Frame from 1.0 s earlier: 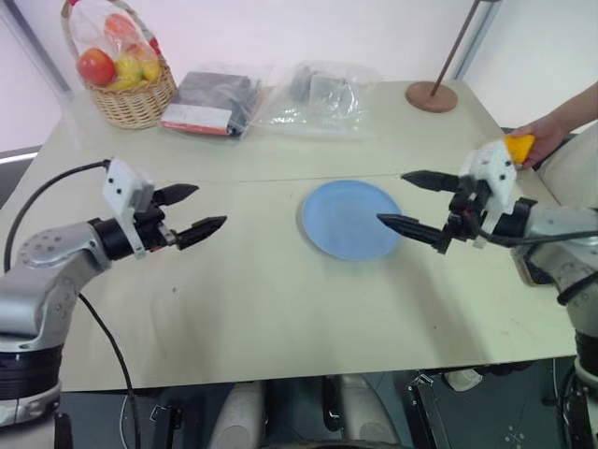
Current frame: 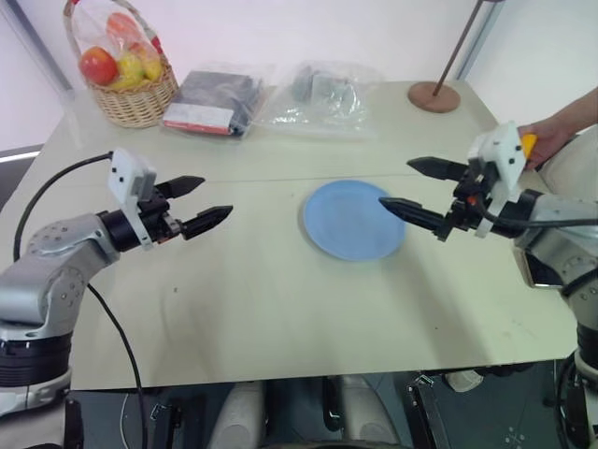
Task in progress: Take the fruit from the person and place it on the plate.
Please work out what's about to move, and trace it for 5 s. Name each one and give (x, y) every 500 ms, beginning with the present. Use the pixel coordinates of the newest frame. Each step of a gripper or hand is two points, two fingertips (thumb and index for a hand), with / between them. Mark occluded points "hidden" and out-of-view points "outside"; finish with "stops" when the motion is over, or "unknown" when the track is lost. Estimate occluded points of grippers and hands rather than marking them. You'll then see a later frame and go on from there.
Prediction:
yellow-orange toy fruit piece: (520, 147) (495, 135) (265, 109) (257, 119) (257, 120) stops
left gripper: (206, 179)/(234, 207) (210, 173)/(238, 200) (211, 173)/(240, 199) (206, 154)/(244, 171) (221, 131)/(263, 149) (231, 117)/(274, 138) (242, 113)/(282, 137) (241, 113)/(280, 136) (242, 114)/(277, 133) stops
person's hand: (513, 133)/(510, 156) (491, 113)/(473, 147) (264, 92)/(245, 118) (253, 101)/(243, 125) (254, 103)/(243, 126) (256, 108)/(249, 128) (254, 108)/(249, 129) (253, 109)/(250, 130) (252, 109)/(250, 130) (251, 108)/(253, 130) (245, 77)/(252, 109)

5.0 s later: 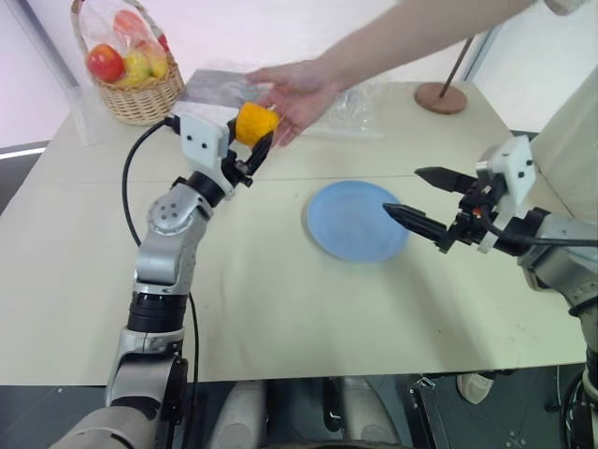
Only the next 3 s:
yellow-orange toy fruit piece: (256, 124) (249, 112) (302, 152) (332, 195) (334, 207) (331, 213) (326, 215)
left gripper: (243, 115)/(274, 130) (234, 100)/(264, 115) (292, 136)/(311, 158) (326, 179)/(340, 201) (331, 193)/(341, 220) (305, 155)/(318, 187) (264, 97)/(282, 131)
right gripper: (414, 171)/(382, 205) (415, 171)/(383, 206) (423, 178)/(392, 216) (433, 188)/(399, 224) (439, 188)/(402, 224) (440, 186)/(405, 222) (441, 183)/(407, 221)
person's hand: (245, 77)/(252, 109) (495, 142)/(491, 163) (489, 150)/(492, 162) (490, 149)/(496, 161) (490, 149)/(497, 162) (488, 149)/(495, 163) (485, 148)/(491, 161)

